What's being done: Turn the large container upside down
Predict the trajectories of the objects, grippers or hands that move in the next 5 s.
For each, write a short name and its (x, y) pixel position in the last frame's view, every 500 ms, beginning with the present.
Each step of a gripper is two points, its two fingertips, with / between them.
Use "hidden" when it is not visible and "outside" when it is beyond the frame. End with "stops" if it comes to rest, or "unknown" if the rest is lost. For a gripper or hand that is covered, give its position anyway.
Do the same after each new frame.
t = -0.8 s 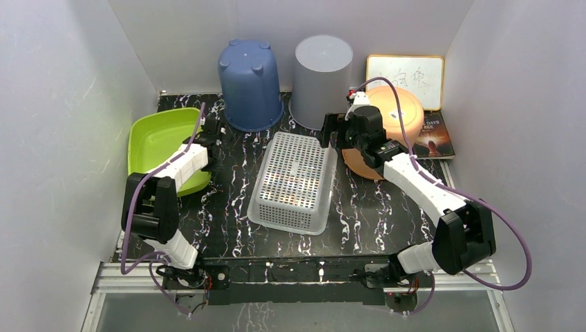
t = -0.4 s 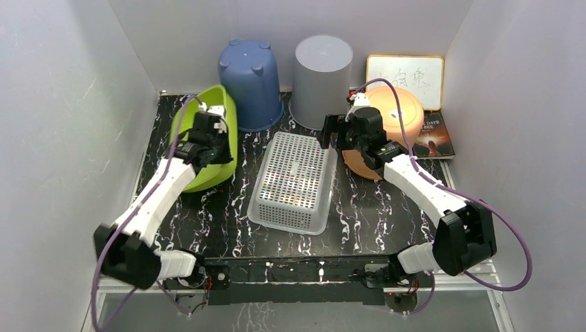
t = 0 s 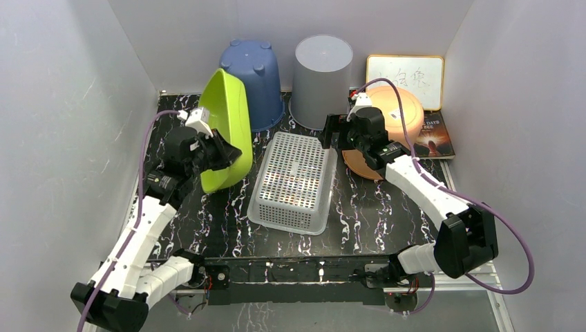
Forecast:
lime green plastic tub: (224, 131) (231, 139) (229, 142) (217, 139) (212, 139) (212, 146) (211, 154) stops
robot's left gripper: (239, 150)/(240, 150) (249, 155)/(249, 155) (237, 141)/(237, 141) (222, 144)/(222, 143) (212, 153)/(212, 153) (209, 185)/(212, 171) (198, 190)/(208, 168) (181, 156)/(204, 142) (190, 156)/(215, 148) (190, 152)/(216, 146) (187, 131)/(214, 127)
robot's right gripper: (320, 136)/(343, 135) (321, 135)/(345, 134) (321, 133)/(345, 132) (321, 133)/(345, 132) (319, 133)/(343, 132) (317, 135)/(340, 134) (317, 136)/(340, 134) (283, 146)/(308, 138) (268, 157)/(294, 146) (275, 152)/(301, 144) (272, 134)/(300, 125)

